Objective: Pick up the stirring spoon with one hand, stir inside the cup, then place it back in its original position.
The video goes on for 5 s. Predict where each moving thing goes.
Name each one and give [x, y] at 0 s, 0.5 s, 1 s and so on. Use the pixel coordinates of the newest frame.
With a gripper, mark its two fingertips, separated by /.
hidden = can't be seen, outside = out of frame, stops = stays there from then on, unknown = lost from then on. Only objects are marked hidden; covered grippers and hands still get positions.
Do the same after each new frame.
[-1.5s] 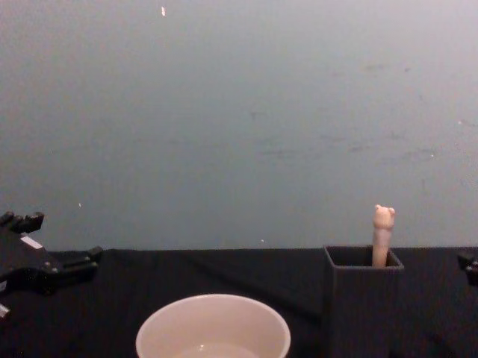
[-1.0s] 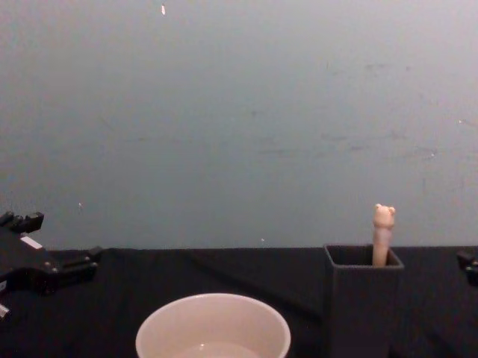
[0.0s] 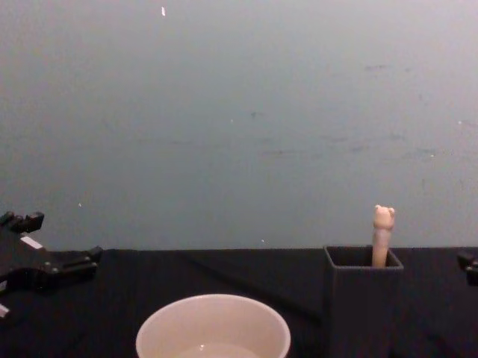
metal spoon with bear-shaped beige handle: [376, 284] [376, 284] [376, 284] [376, 284] [376, 284] [376, 284] [376, 283] [375, 276] [373, 269] [378, 232] [376, 136]
robot's right gripper: [467, 259]/outside [467, 259]/outside [457, 250]/outside [419, 237]/[469, 214] [373, 239]/[422, 221] [355, 234]/[403, 217] [358, 233]/[400, 218] [370, 229]/[390, 221] [373, 226]/[384, 222] [381, 172]/[392, 169] [390, 70]/[402, 69]

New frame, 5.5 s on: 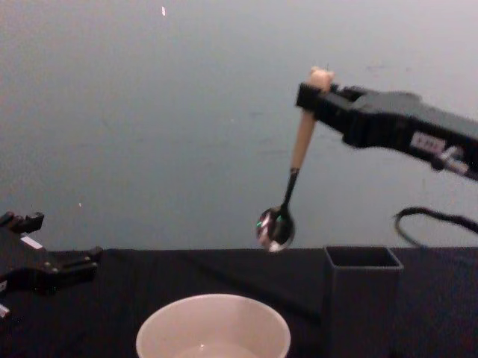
metal spoon with bear-shaped beige handle: [297, 161] [248, 227] [231, 276] [239, 285] [246, 294] [225, 296] [204, 299] [230, 290] [246, 307] [238, 300] [230, 294]
robot's right gripper: [308, 93]/[320, 90] [251, 162]/[262, 156] [225, 223]/[236, 213] [219, 241]/[230, 232] [243, 239]/[254, 229] [217, 267]/[229, 255] [198, 246]/[210, 236] [225, 236]/[236, 227] [243, 252]/[254, 242] [202, 263]/[214, 252] [198, 238]/[210, 229]

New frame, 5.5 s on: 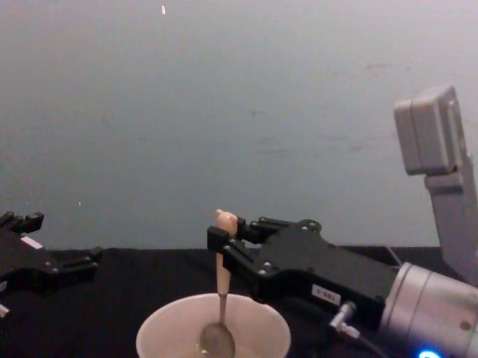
metal spoon with bear-shaped beige handle: [222, 288] [240, 300] [223, 312] [212, 299] [237, 294] [252, 303] [207, 315] [205, 292] [217, 291] [238, 237] [286, 203]
robot's right gripper: [216, 235]/[227, 226] [245, 237]/[257, 228] [216, 262]/[228, 251] [203, 236]/[216, 227] [222, 233]/[234, 225] [250, 246]/[261, 237] [205, 258]/[217, 247] [198, 239]/[210, 230] [213, 238]/[225, 229] [231, 190]/[244, 183] [290, 82]/[302, 78]

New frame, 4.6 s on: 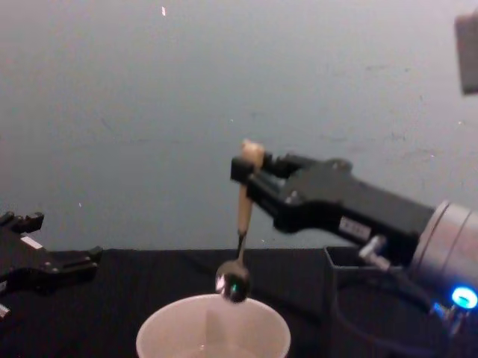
metal spoon with bear-shaped beige handle: [243, 223] [297, 198] [350, 173] [370, 188] [367, 230] [365, 260] [365, 275] [365, 280] [370, 282] [374, 284] [374, 284]
robot's right gripper: [239, 168]/[252, 161] [307, 67]/[320, 63] [372, 81]/[385, 76] [372, 123]/[384, 119] [366, 170]/[378, 167] [366, 203]/[378, 201] [366, 220]/[378, 217] [364, 224]/[377, 222] [355, 224]/[383, 218] [342, 227]/[395, 215] [360, 166]/[418, 158]

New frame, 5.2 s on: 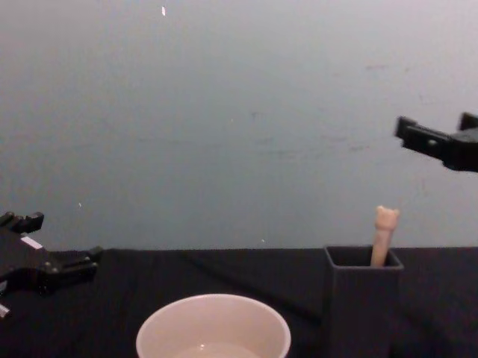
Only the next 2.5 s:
robot's right gripper: [406, 129]/[467, 122] [423, 246]/outside [418, 266]/[477, 245] [419, 263]/outside stops

